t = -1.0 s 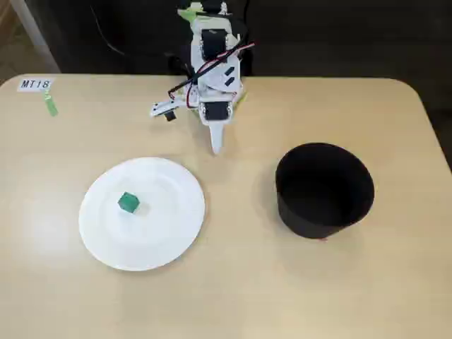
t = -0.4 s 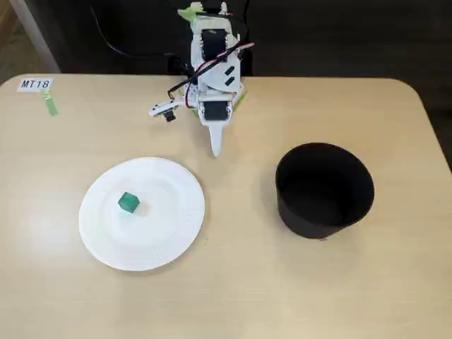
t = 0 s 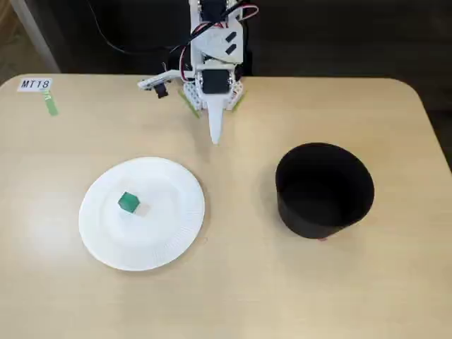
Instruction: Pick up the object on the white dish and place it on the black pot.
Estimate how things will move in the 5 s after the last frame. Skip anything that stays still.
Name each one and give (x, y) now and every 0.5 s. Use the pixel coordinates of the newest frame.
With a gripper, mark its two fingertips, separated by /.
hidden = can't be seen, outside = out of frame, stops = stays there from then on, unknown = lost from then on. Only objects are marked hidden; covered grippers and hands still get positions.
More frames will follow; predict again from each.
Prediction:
small green cube: (129, 202) (129, 202) (129, 202) (129, 202) (130, 203) (134, 196) (125, 193) (238, 162) (317, 138) hidden hidden
gripper: (215, 142)/(215, 142) (172, 147)/(172, 147) (148, 157)/(148, 157) (141, 174)/(131, 185) (138, 185)/(119, 211) (139, 192)/(132, 201) (128, 188)/(122, 196) (231, 159)/(231, 164) (328, 146)/(336, 152) (312, 181)/(319, 189) (313, 190)/(320, 199)

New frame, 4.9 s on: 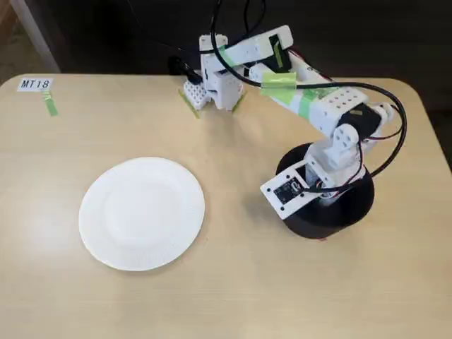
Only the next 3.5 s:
gripper: (311, 190)/(317, 198) (319, 185)/(344, 213) (324, 119)/(324, 119) (228, 63)/(228, 63) (223, 141)/(223, 141) (220, 157)/(220, 157) (217, 160)/(217, 160) (216, 160)/(216, 160)

